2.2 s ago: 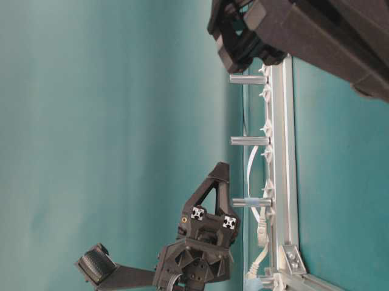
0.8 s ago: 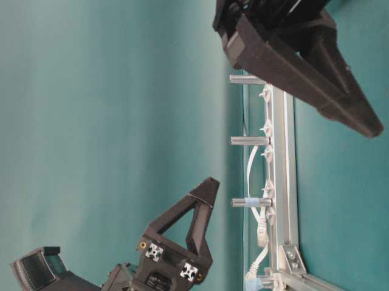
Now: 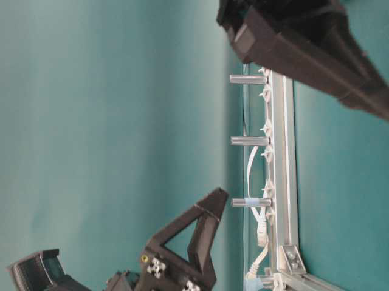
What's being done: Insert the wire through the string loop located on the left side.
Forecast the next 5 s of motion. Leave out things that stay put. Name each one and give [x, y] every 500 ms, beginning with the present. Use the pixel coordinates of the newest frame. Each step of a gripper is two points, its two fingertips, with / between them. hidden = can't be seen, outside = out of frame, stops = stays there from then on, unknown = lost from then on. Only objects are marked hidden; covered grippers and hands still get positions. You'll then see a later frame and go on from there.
left gripper: [220, 189]/[226, 193] [224, 219]/[237, 220] [221, 240]/[238, 245] [221, 241]/[238, 246] [221, 242]/[238, 247] [221, 242]/[238, 248] [222, 244]/[239, 249] [223, 245]/[240, 250] stops
right gripper: [388, 122]/[388, 119] [388, 102]/[388, 97] [388, 106]/[388, 100] [388, 106]/[388, 100] [388, 106]/[388, 100] [388, 106]/[388, 100] [388, 107]/[388, 101] [388, 109]/[388, 103] [388, 105]/[388, 99] [388, 100]/[388, 94] [388, 100]/[388, 94]

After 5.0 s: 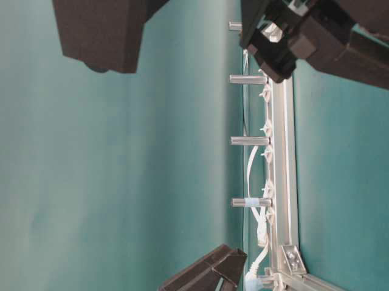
black USB cable: hidden hidden hidden [378, 139] [376, 140] [375, 141] [374, 142] [373, 143] [366, 150] [358, 163] [359, 176]
left gripper: [226, 245]/[243, 252] [227, 245]/[246, 254] [229, 245]/[248, 256] [233, 247]/[251, 258] [236, 249]/[255, 261] outside outside outside outside outside outside
right gripper: [388, 100]/[388, 94] [388, 122]/[388, 116] [388, 144]/[388, 138] [382, 163]/[388, 157] [378, 168]/[387, 162] [376, 169]/[386, 162] [374, 170]/[384, 163] [373, 171]/[383, 164] [365, 177]/[376, 171] [356, 208]/[368, 202] [359, 267]/[373, 263]

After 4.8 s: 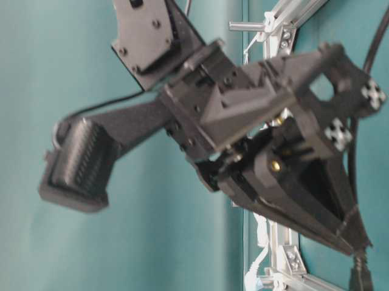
black USB cable: [353, 173] [369, 182] [373, 192] [373, 194] [372, 194] [372, 194] [372, 194] [370, 194] [369, 194] [370, 200] [372, 208]
right gripper: [353, 255]/[366, 249] [372, 290]/[385, 288] [373, 290]/[387, 290] [371, 290]/[385, 290] [371, 290]/[385, 290] [371, 290]/[385, 290] [371, 290]/[385, 290] [368, 290]/[382, 290] [367, 290]/[381, 290] stops

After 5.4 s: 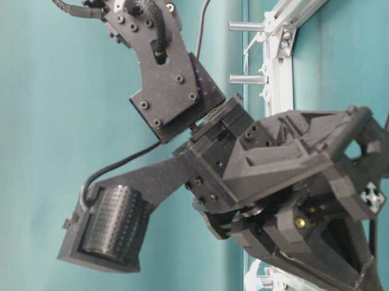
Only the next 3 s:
black USB cable: [374, 215] [377, 233] [374, 273] hidden hidden hidden hidden
right gripper: [363, 290]/[378, 290] [359, 290]/[388, 290] [349, 286]/[388, 290] [353, 283]/[388, 287] [358, 280]/[388, 283] stops

